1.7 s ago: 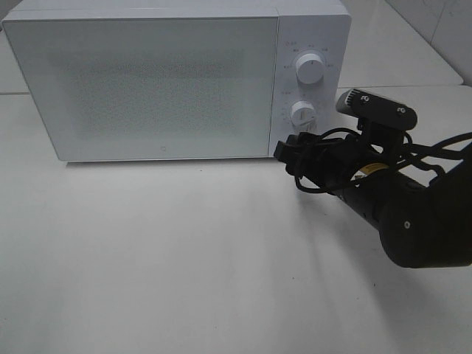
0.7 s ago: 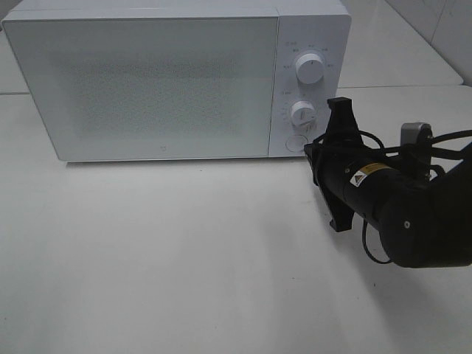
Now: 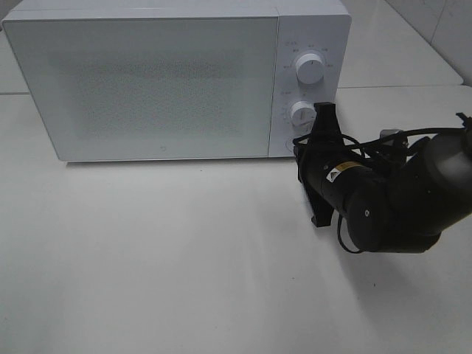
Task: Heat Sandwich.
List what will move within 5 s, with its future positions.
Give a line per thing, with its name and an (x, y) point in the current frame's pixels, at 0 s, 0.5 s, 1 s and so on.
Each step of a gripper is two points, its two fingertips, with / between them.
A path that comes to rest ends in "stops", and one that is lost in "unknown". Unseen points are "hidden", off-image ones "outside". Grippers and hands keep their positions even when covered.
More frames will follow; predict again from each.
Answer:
white microwave door: (147, 88) (147, 88) (147, 91) (145, 103) (142, 116) (99, 143) (77, 154) stops
black robot gripper: (301, 145)/(301, 150) (299, 143)/(299, 147) (297, 141)/(297, 145) (296, 141)/(296, 145) (296, 140)/(296, 144) (296, 140)/(296, 144) (295, 140)/(295, 144) (298, 142)/(298, 146) (301, 145)/(301, 149) (297, 159)/(298, 163) (294, 187)/(296, 190)

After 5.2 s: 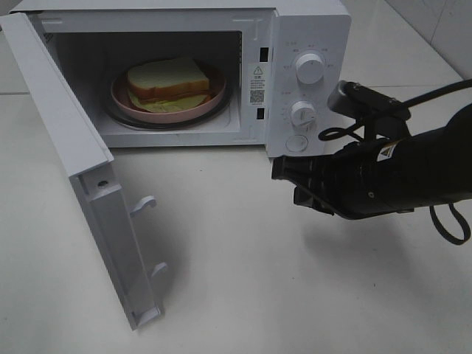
black robot gripper: (294, 199)/(296, 202) (289, 211)/(292, 210) (301, 198)/(304, 196) (327, 207)/(327, 203) (325, 207)/(323, 201) (294, 192)/(292, 186) (264, 177)/(262, 171) (227, 161)/(225, 149) (199, 150)/(199, 132) (185, 150)/(185, 124) (182, 144)/(183, 120)

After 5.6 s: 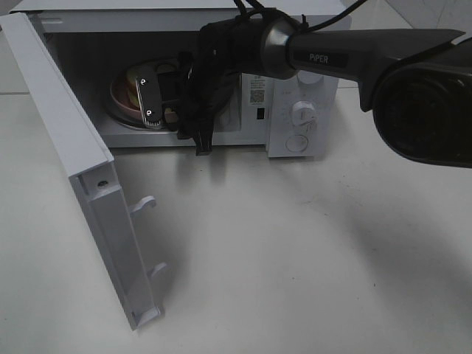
pink plate: (168, 93) (175, 93) (177, 99) (176, 102) (173, 105) (171, 109) (178, 105) (208, 107) (249, 120) (293, 128) (339, 133)
white bread sandwich: (168, 85) (174, 86) (177, 91) (177, 95) (174, 97) (172, 101) (180, 98) (208, 99) (248, 113) (292, 120) (339, 125)
black robot gripper: (178, 137)/(179, 116) (179, 123)/(179, 118) (180, 133)/(181, 126) (185, 135)/(185, 129) (190, 138)/(190, 132) (199, 144)/(200, 137) (215, 146)/(216, 139) (244, 154)/(245, 146) (277, 178)/(278, 167) (321, 194)/(317, 176) (368, 208)/(361, 189)

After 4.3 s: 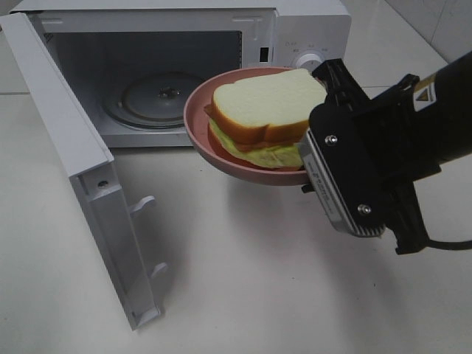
pink plate: (274, 126) (320, 131) (373, 142) (433, 149) (466, 141) (471, 137) hidden hidden hidden hidden hidden
white bread sandwich: (273, 119) (320, 123) (373, 133) (434, 141) (467, 133) hidden hidden hidden hidden hidden hidden
black robot gripper: (302, 189)/(299, 171) (349, 202)/(344, 184) (400, 221)/(392, 202) (445, 230)/(440, 210) outside outside outside outside (471, 214)/(471, 205) (471, 221)/(471, 211) (471, 232)/(471, 222)

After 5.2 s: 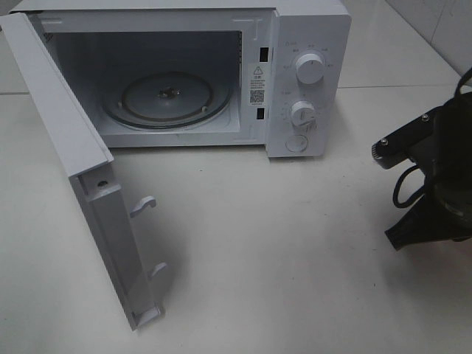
black robot gripper: (471, 236)/(471, 226) (455, 243)/(459, 235) (445, 249)/(450, 240) (435, 254)/(441, 245) (424, 260)/(439, 240) (414, 262)/(435, 235) (411, 264)/(435, 230) (435, 265)/(450, 229) outside outside outside

